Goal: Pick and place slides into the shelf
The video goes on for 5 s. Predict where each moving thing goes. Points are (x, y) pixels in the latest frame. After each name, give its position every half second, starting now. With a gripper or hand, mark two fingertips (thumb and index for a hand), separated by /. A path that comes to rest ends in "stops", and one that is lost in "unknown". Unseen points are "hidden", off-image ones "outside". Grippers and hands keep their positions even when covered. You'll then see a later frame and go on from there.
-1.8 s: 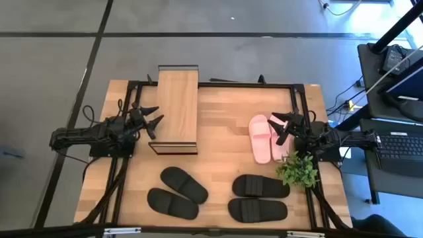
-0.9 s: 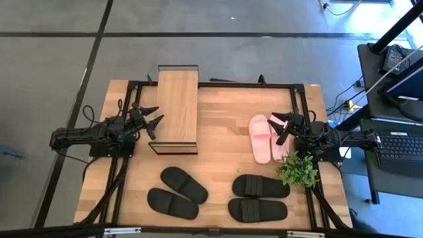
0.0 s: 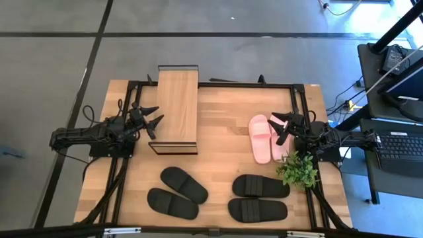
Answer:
robot's right gripper: (268, 120)/(272, 113) (268, 120)/(272, 113) (268, 120)/(272, 113) (268, 120)/(272, 113) (268, 120)/(272, 113) (270, 118)/(273, 109) (266, 121)/(268, 112) (277, 138)/(278, 130) stops

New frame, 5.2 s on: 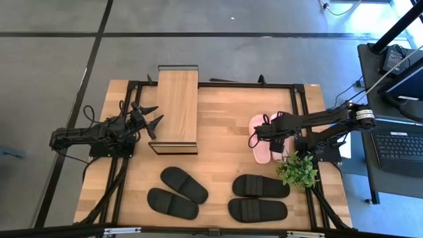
pink slide sandal: (280, 138) (281, 137) (272, 125) (261, 110) (244, 95) (219, 80) (194, 65) (178, 66) (179, 72) stops
human hand: outside outside outside outside outside outside (207, 224)/(202, 216) (190, 219)/(184, 212) (187, 218)/(180, 211) stops
robot's right gripper: (278, 136)/(279, 127) (280, 133)/(281, 129) (285, 130)/(285, 130) (278, 114)/(278, 113) (241, 77)/(241, 76) (212, 50)/(212, 49) (192, 52)/(192, 52) (175, 60)/(175, 60) (175, 68)/(175, 67) stops

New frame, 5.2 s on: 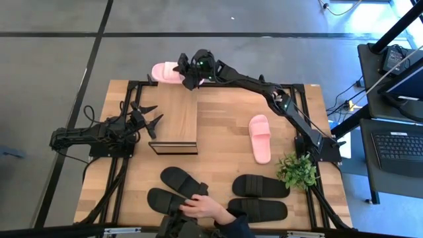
human hand: (185, 214)/(179, 207) (184, 214)/(181, 209) (186, 214)/(183, 209) (186, 214)/(183, 209) (186, 215)/(182, 209) (188, 216)/(184, 210) (193, 216)/(189, 210) (196, 218)/(192, 212) (199, 220)/(195, 214) (202, 221)/(198, 216) (230, 232)/(225, 223)
robot's right gripper: (174, 70)/(173, 69) (174, 70)/(172, 68) (174, 71)/(173, 68) (175, 69)/(174, 66) (174, 71)/(173, 68) (177, 69)/(174, 62) (180, 70)/(177, 62) (181, 71)/(178, 62) (184, 72)/(181, 64) (185, 70)/(183, 61) (204, 74)/(204, 63)

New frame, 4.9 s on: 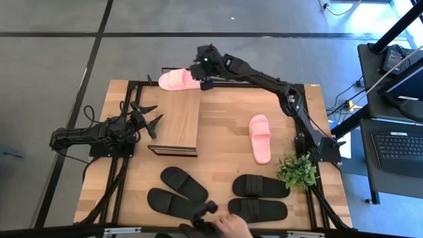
human hand: (221, 231)/(215, 222) (240, 233)/(234, 223) (244, 234)/(238, 223) (246, 236)/(242, 228) (247, 237)/(243, 230) (247, 237)/(243, 231) outside outside outside outside outside
robot's left gripper: (159, 106)/(164, 114) (159, 106)/(164, 114) (159, 107)/(164, 114) (153, 103)/(157, 111) (161, 133)/(157, 142) (167, 143)/(163, 152) (163, 150)/(158, 160) (162, 163)/(155, 172) (162, 170)/(157, 180) (161, 173)/(155, 184) (167, 183)/(162, 194)
robot's right gripper: (196, 71)/(195, 61) (213, 79)/(214, 70) (214, 79)/(216, 70) (220, 86)/(222, 77) (220, 87)/(222, 78) (220, 87)/(222, 78) (222, 92)/(226, 83) (224, 112)/(227, 101) (238, 121)/(242, 112) (240, 136)/(245, 127) (247, 142)/(251, 133)

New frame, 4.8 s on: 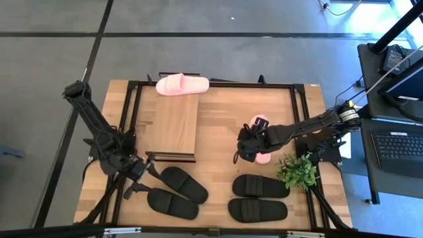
robot's left gripper: (164, 182)/(158, 192) (171, 188)/(167, 198) (180, 180)/(178, 190) (187, 166)/(187, 176) (190, 160)/(190, 170) (181, 187)/(175, 197) (164, 153)/(163, 164) (159, 143)/(159, 154) (158, 151)/(157, 162) stops
robot's right gripper: (246, 141)/(249, 132) (249, 143)/(253, 134) (248, 143)/(252, 134) (248, 143)/(252, 134) (248, 143)/(252, 134) (248, 143)/(252, 134) (249, 147)/(252, 138) (254, 143)/(257, 134) (264, 131)/(267, 122) (261, 134)/(264, 125) (258, 138)/(259, 129)

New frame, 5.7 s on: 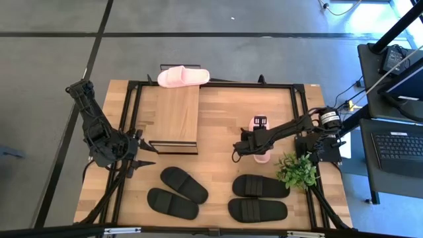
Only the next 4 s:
pink slide sandal: (260, 138) (250, 127) (226, 88) (212, 66) (194, 77) (182, 83) (179, 87) (180, 90) (180, 93)
human hand: outside outside outside outside outside (213, 237)/(206, 237) (190, 237)/(184, 234) (187, 237)/(180, 234) (184, 237)/(177, 234)
robot's right gripper: (259, 130)/(259, 129) (252, 121)/(252, 120) (228, 78)/(228, 78) (216, 52)/(216, 51) (195, 73)/(195, 72) (178, 82)/(178, 81) (173, 86)/(172, 86) (175, 91)/(175, 90) (174, 92)/(174, 92)

